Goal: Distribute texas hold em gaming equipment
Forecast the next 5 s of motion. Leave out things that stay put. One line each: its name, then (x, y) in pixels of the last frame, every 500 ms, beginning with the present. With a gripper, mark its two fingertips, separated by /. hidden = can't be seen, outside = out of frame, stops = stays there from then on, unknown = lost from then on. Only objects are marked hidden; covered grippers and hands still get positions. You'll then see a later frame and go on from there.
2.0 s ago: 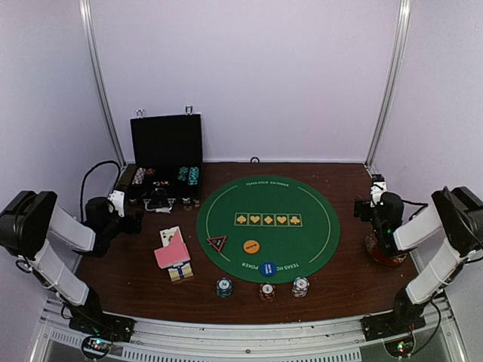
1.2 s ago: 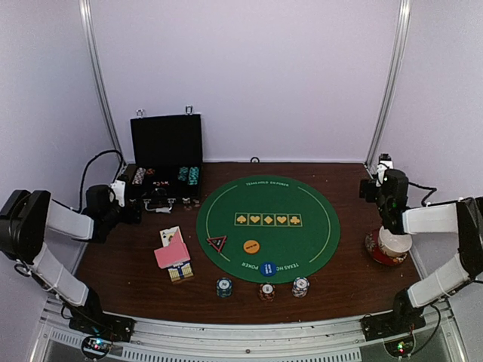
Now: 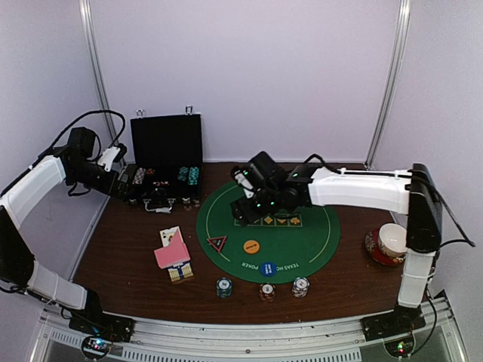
orange big blind button: (251, 247) (251, 247) (251, 247) (251, 247) hidden hidden hidden hidden hidden hidden (266, 203)
robot's right gripper: (234, 215)/(256, 203) (208, 248)/(226, 235) (216, 256)/(228, 246) (214, 251)/(223, 244) (218, 250)/(234, 238) (244, 254)/(263, 240) (248, 251)/(264, 242) (248, 251)/(263, 242) (251, 242)/(264, 236) (256, 216)/(267, 212) (259, 196)/(268, 194)

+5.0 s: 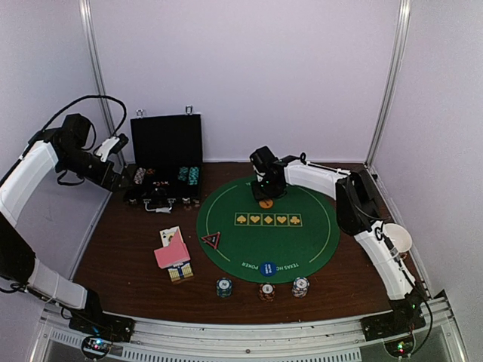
orange big blind button: (266, 203) (266, 203) hidden hidden hidden hidden (263, 193) stops
blue small blind button: (267, 269) (267, 269) (267, 269) (267, 269) (267, 269) (267, 269) (267, 269) (268, 269) (279, 270) (289, 271) (296, 271)
robot's right gripper: (259, 196)/(268, 194) (258, 200)/(277, 195) (260, 210)/(274, 208) (261, 202)/(269, 200) (260, 194)/(271, 192) (252, 223)/(271, 214) (254, 260)/(271, 247) (256, 269)/(270, 258) (266, 269)/(276, 261) (286, 265)/(297, 256) (283, 261)/(304, 246)

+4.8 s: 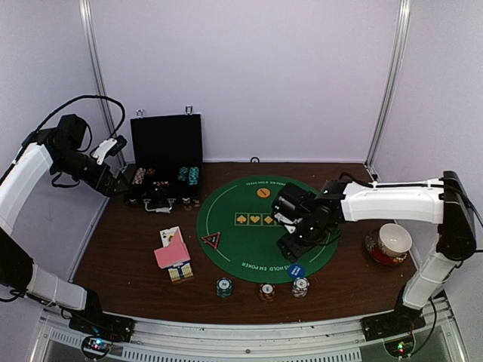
robot's right gripper: (284, 257)/(303, 243) (289, 284)/(310, 267) (289, 291)/(307, 275) (291, 291)/(306, 279) (292, 291)/(307, 279) (295, 289)/(306, 280) (294, 288)/(306, 277) (294, 288)/(306, 278) (294, 289)/(306, 278) (295, 289)/(305, 279) (292, 280)/(302, 271)

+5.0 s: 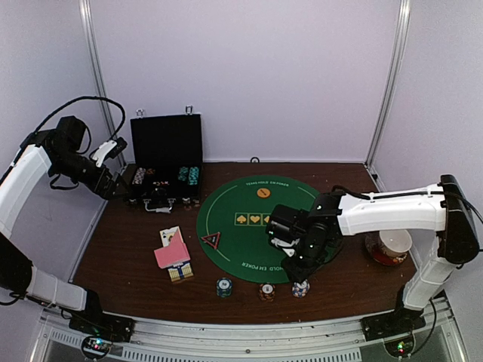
robot's right gripper: (292, 280)/(302, 271) (271, 210)/(282, 205) (273, 200)/(282, 197) (270, 201)/(288, 196) (272, 198)/(295, 191) (286, 268)/(310, 252) (290, 289)/(311, 275) (292, 292)/(309, 280) (293, 290)/(307, 282) (296, 289)/(307, 282) (271, 263)/(282, 256)

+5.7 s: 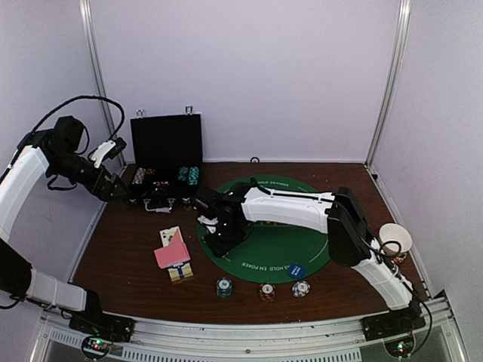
white and blue poker chips: (301, 289) (301, 289) (301, 289) (301, 289) (302, 289) (303, 289) (303, 289) (306, 278) (311, 259) stops
robot's right gripper: (217, 253)/(227, 247) (217, 255)/(232, 244) (240, 244)/(261, 230) (295, 282)/(320, 265) (286, 293)/(311, 277) (287, 295)/(306, 282) (291, 292)/(305, 284) (295, 290)/(306, 282) (301, 259)/(312, 253) (303, 260)/(314, 255) (296, 257)/(317, 246)

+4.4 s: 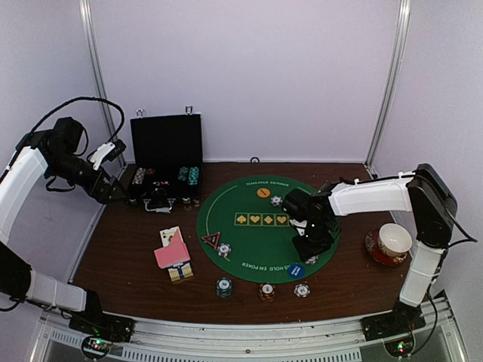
red and black poker chips: (266, 290) (266, 290) (266, 290) (266, 290) (266, 290) (266, 290) hidden (294, 195) (291, 200) (290, 203) (291, 204)
robot's right gripper: (303, 259)/(314, 254) (300, 260)/(320, 249) (255, 276)/(277, 257) (255, 291)/(274, 273) (258, 296)/(273, 281) (259, 295)/(270, 284) (261, 290)/(271, 281) (271, 216)/(282, 210) (285, 205)/(295, 202) (285, 202)/(296, 200) (283, 200)/(299, 196)

